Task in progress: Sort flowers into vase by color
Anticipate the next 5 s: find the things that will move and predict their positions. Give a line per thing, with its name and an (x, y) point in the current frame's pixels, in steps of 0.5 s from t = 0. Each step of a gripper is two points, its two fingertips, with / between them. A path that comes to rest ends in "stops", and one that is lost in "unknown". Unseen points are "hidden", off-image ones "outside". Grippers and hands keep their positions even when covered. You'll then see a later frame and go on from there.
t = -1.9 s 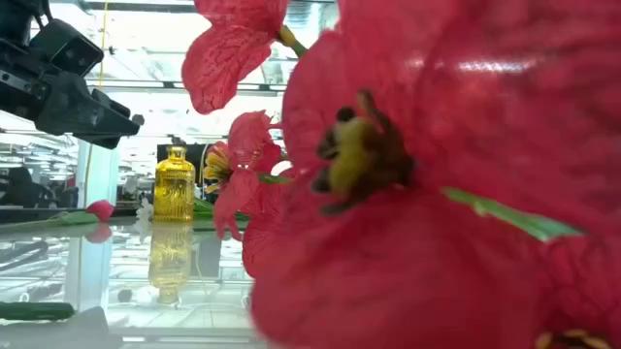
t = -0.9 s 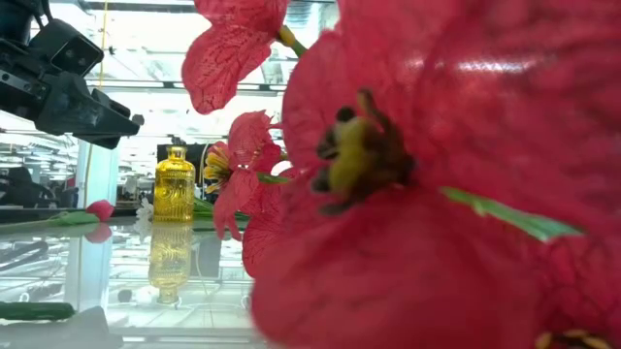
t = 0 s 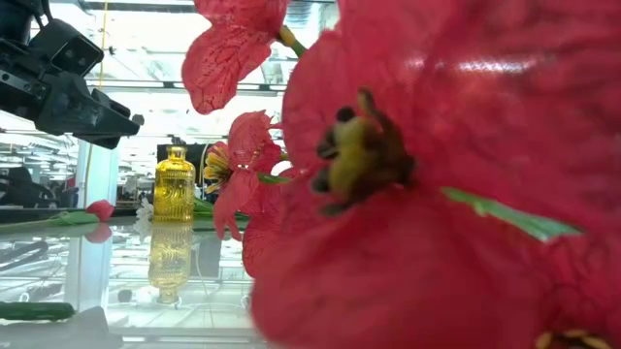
robot's left gripper: (134, 128)/(134, 128) (134, 128)/(134, 128) (134, 128)/(134, 128) (149, 83)/(149, 83) (162, 66)/(162, 66) (186, 58)/(186, 58) (207, 75)/(207, 75) (207, 70)/(206, 70) (229, 74)/(222, 70) (233, 84)/(222, 81) (222, 77)/(205, 74)
robot's right gripper: (482, 157)/(483, 157) (482, 157)/(483, 157) (482, 157)/(483, 157) (482, 157)/(483, 157) (466, 113)/(466, 115) (467, 56)/(467, 59) (448, 39)/(447, 42) (406, 20)/(405, 24) (396, 45)/(394, 48) (433, 73)/(418, 82) (471, 28)/(442, 52)

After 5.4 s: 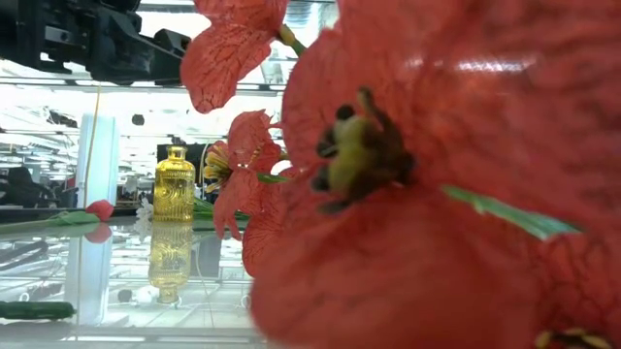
red flower bouquet: (422, 174) (422, 174) (422, 174) (416, 187) (412, 158) (411, 72) (384, 26) (321, 38) (319, 43) (321, 49) (319, 57)
robot's left gripper: (213, 73)/(193, 71) (209, 76)/(188, 74) (203, 93)/(181, 93) (200, 102)/(178, 99) (190, 106)/(167, 102) (173, 80)/(149, 70) (168, 93)/(144, 84) (168, 95)/(144, 84) (169, 95)/(146, 85) (175, 98)/(156, 89) (175, 98)/(155, 90)
robot's right gripper: outside/(593, 79) outside outside outside outside outside outside outside (324, 11)/(324, 11) (323, 27)/(323, 27) (312, 65)/(312, 66)

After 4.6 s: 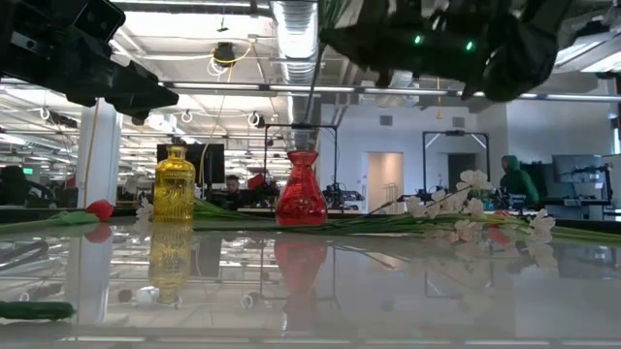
red flower bouquet: (321, 50) (318, 58) (315, 66) (327, 79) (340, 90) (345, 93) stops
robot's left gripper: (175, 97)/(156, 88) (175, 98)/(155, 89) (175, 96)/(156, 87) (175, 96)/(155, 87) (175, 96)/(155, 87) (176, 96)/(157, 88) (178, 99)/(160, 91) (181, 125)/(162, 119) (167, 146)/(145, 138) (142, 146)/(120, 140) (143, 136)/(119, 130)
robot's right gripper: (319, 41)/(319, 42) (311, 68)/(311, 68) (306, 85)/(307, 86) (301, 98)/(307, 106) (330, 98)/(337, 111) (390, 81)/(389, 102) (415, 15)/(404, 46) outside/(404, 21) outside/(442, 14) outside outside

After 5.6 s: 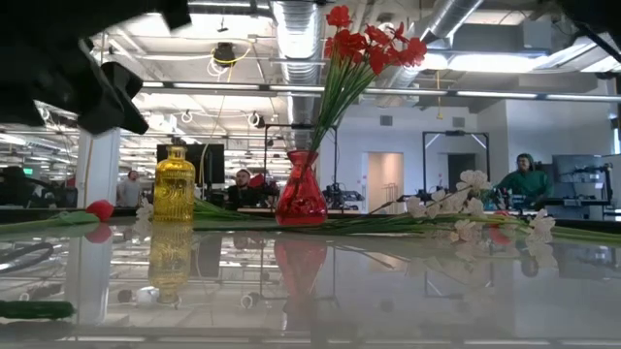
red flower bouquet: (35, 310) (40, 304) (45, 298) (78, 269) (154, 205) (242, 137) (330, 68) (392, 14) (351, 17) (347, 17) (345, 16)
robot's left gripper: (144, 127)/(119, 120) (146, 125)/(122, 117) (148, 122)/(123, 115) (148, 123)/(123, 115) (145, 123)/(119, 115) (128, 114)/(97, 107) (145, 111)/(123, 106) (191, 78)/(178, 64) outside outside outside
robot's right gripper: outside outside outside outside outside (90, 142)/(95, 142) outside outside outside outside outside

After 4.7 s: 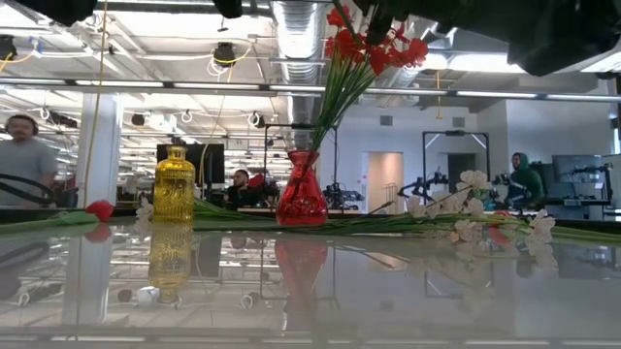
red flower bouquet: (345, 16) (342, 15) (324, 15) (282, 53) (285, 60) (286, 61) (283, 58) (290, 68) (296, 92) (296, 95) (287, 95)
robot's left gripper: outside outside outside (276, 9)/(276, 8) (297, 54)/(297, 54) (295, 47)/(295, 47) (294, 46)/(294, 45) (300, 71)/(300, 71) (307, 112)/(307, 112) (300, 123)/(303, 119) (265, 112)/(267, 102)
robot's right gripper: outside outside outside outside outside/(329, 7) outside/(331, 22) outside/(331, 21) outside/(331, 20) outside/(332, 23) outside/(338, 41) (397, 39)/(381, 79)

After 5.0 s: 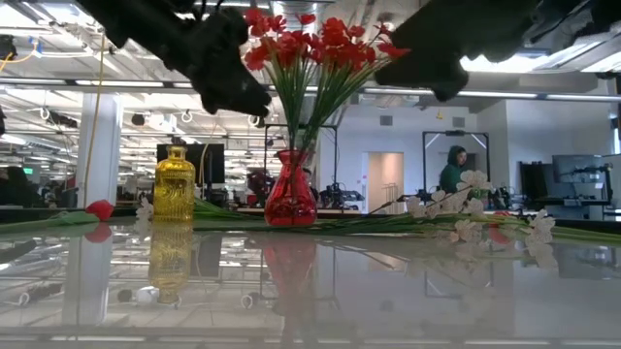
red flower bouquet: (287, 95) (286, 95) (284, 98) (272, 107) (267, 109) stops
red tulip: (551, 229) (551, 229) (551, 229) (551, 229) (551, 229) (545, 228) (520, 187) (469, 99) (432, 39) hidden hidden
robot's left gripper: (265, 112)/(267, 102) (217, 64)/(211, 47) (168, 21)/outside (152, 32)/(119, 3) (156, 26)/outside (156, 24)/outside (140, 62)/(105, 33) (138, 66)/(102, 37) (138, 66)/(102, 38) (142, 68)/(109, 41) (145, 69)/(114, 43)
robot's right gripper: (397, 39)/(381, 79) (491, 94)/(487, 129) (558, 177)/(575, 183) (551, 208)/(567, 202) (557, 235)/(574, 229) (562, 235)/(567, 234) (514, 182)/(514, 182) (436, 83)/(436, 84) outside outside outside

